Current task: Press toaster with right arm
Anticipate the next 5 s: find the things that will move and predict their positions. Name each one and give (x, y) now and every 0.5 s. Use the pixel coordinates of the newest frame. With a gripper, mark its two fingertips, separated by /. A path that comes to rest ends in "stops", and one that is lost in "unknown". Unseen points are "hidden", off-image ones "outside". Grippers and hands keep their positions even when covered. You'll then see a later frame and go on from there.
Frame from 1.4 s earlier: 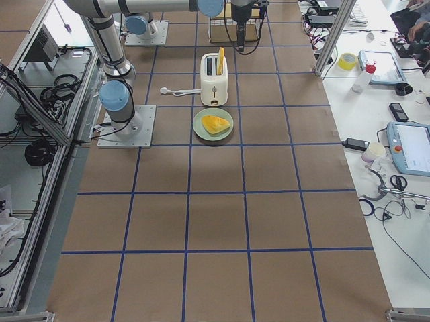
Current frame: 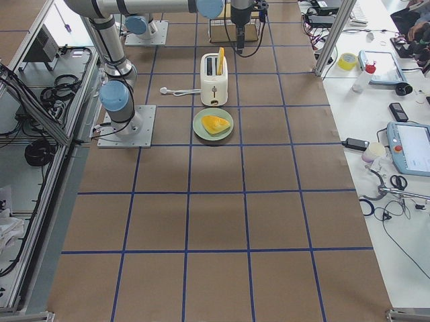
black robot gripper: (240, 54)/(240, 52) (235, 55)/(234, 54) (229, 60)/(228, 59) (220, 74)/(219, 73) (217, 82)/(216, 82) (216, 88)/(214, 88) (215, 90)/(214, 90) (215, 93)/(214, 93) (214, 97)/(213, 97) (215, 95)/(213, 95) (216, 91)/(215, 91)

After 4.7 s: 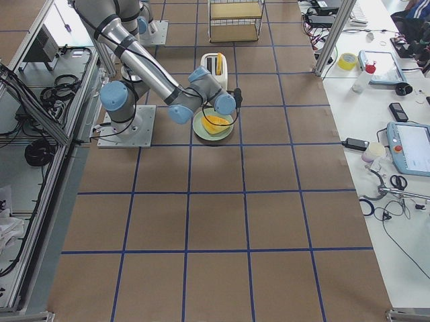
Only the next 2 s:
black robot gripper: (215, 94)/(214, 94) (217, 89)/(215, 88) (223, 74)/(222, 74) (229, 59)/(229, 58) (236, 43)/(236, 42)

